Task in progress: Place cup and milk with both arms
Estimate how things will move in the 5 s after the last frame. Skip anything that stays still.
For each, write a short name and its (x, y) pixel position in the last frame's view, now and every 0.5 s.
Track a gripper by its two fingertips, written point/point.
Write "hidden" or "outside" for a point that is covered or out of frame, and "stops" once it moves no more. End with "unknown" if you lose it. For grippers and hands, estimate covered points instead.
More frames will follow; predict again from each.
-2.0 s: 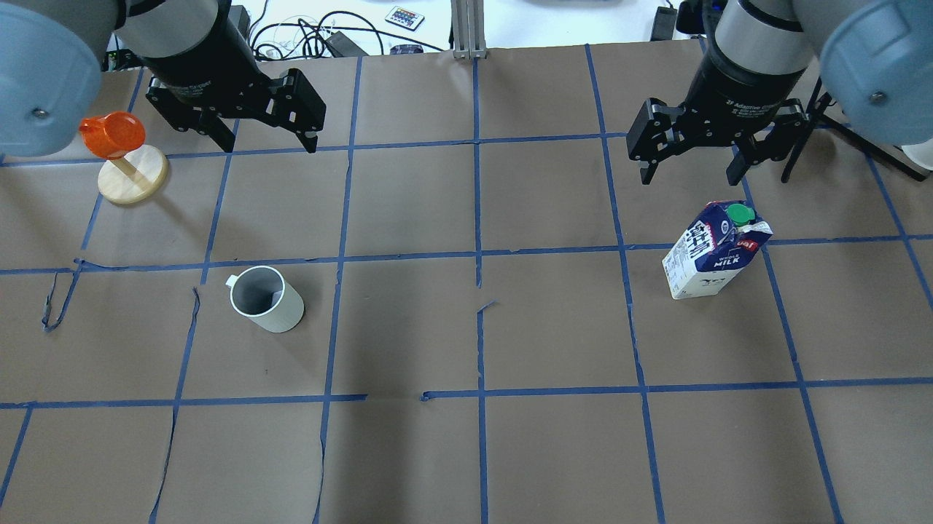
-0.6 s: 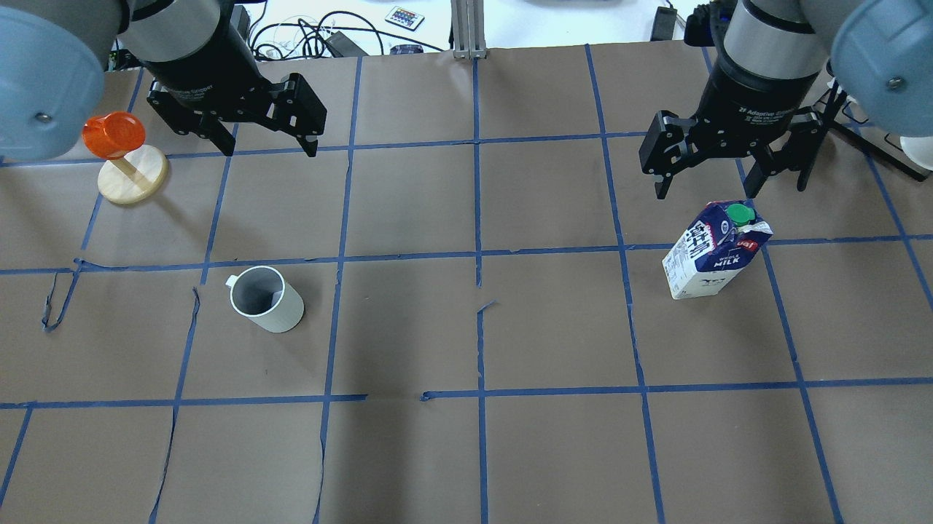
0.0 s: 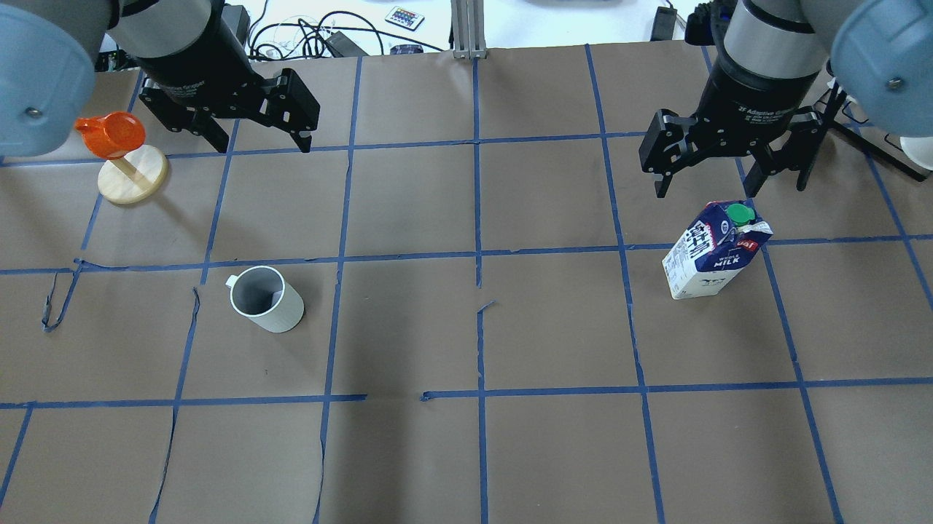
white mug: (267, 298) (267, 298) (267, 298) (267, 298) (267, 298) (267, 298) (267, 298) (303, 291) (408, 325) (461, 376) (472, 373)
blue and white milk carton: (714, 250) (714, 250) (714, 250) (714, 250) (714, 250) (714, 250) (714, 250) (714, 250) (720, 249) (723, 240) (707, 231)
robot's left gripper: (229, 147)/(305, 145) (228, 148)/(304, 147) (224, 151)/(300, 149) (248, 204)/(316, 203) (258, 265)/(315, 271) (269, 297)/(311, 302) (288, 298)/(292, 298) (317, 282)/(319, 282) (432, 313)/(435, 313) (490, 370)/(493, 370) (497, 365)/(500, 365)
robot's right gripper: (662, 192)/(744, 192) (666, 194)/(747, 193) (696, 193)/(776, 196) (710, 179)/(783, 178) (703, 200)/(767, 192) (708, 209)/(771, 203) (711, 215)/(769, 211) (709, 223)/(763, 220) (715, 223)/(755, 222) (725, 215)/(749, 215) (709, 204)/(733, 205)

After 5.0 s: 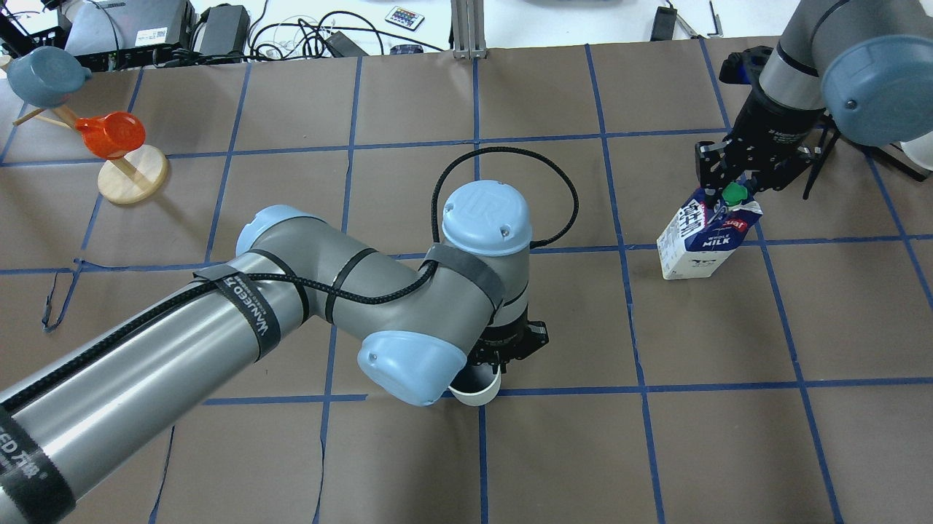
white mug: (472, 373) (474, 355) stops
blue and white milk carton: (707, 231) (664, 240) (640, 256) (619, 273) (598, 289) (575, 303) (548, 306) (538, 314) stops
robot's left gripper: (497, 365)/(500, 365) (499, 347)/(502, 347) (486, 345)/(514, 341) (463, 314)/(517, 306) (401, 270)/(467, 269) (316, 244)/(389, 243) (227, 200)/(304, 196) (216, 184)/(292, 182) (207, 145)/(284, 143) (208, 150)/(284, 148) (208, 153)/(284, 150)
robot's right gripper: (709, 204)/(733, 205) (661, 212)/(686, 213) (645, 224)/(671, 226) (618, 245)/(644, 247) (593, 269)/(619, 270) (560, 277)/(586, 280) (535, 281)/(560, 286) (530, 292)/(555, 297) (531, 294)/(556, 298) (524, 291)/(563, 297) (522, 239)/(588, 246)

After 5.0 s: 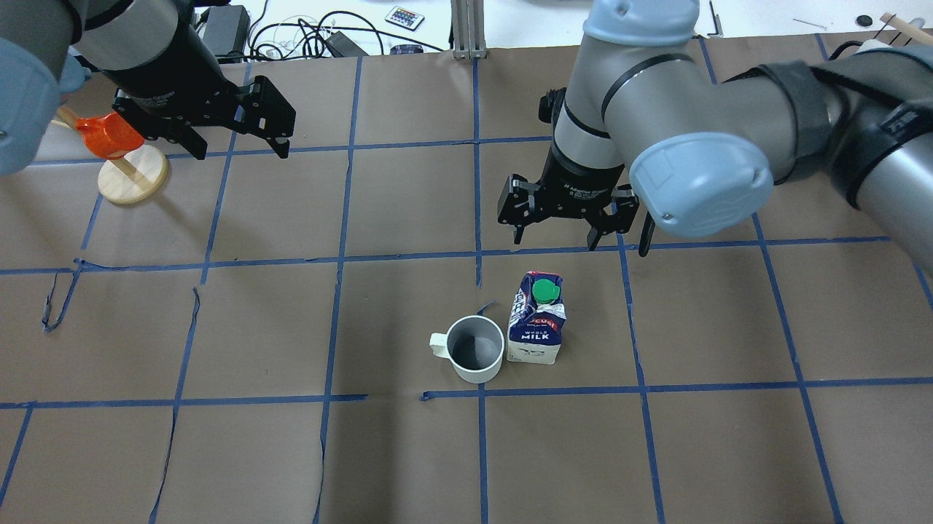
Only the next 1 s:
robot's right gripper: (522, 239)/(588, 246) (603, 179)/(674, 182) (661, 176)/(737, 174)

